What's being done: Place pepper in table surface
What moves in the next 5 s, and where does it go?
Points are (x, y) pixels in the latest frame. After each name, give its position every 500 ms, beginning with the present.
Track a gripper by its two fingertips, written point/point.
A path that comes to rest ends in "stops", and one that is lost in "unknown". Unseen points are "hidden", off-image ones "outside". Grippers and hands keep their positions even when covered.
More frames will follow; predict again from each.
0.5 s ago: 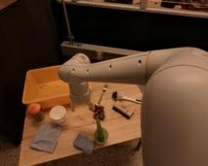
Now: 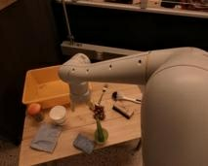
robot's right gripper: (73, 109)/(93, 107) (73, 109)/(93, 107) (73, 109)/(93, 107) (73, 109)/(93, 107) (73, 109)/(93, 107) (73, 109)/(93, 107) (82, 109)/(103, 108) (94, 117)/(115, 117) (93, 121)/(112, 122) (89, 119)/(108, 118) (92, 121)/(102, 121)

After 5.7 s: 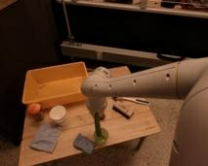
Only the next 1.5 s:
green pepper: (98, 125) (96, 114) (92, 117) (90, 119)
robot's right gripper: (96, 114)/(97, 114) (94, 103)/(96, 103) (91, 107)/(92, 107) (84, 109)/(94, 109)

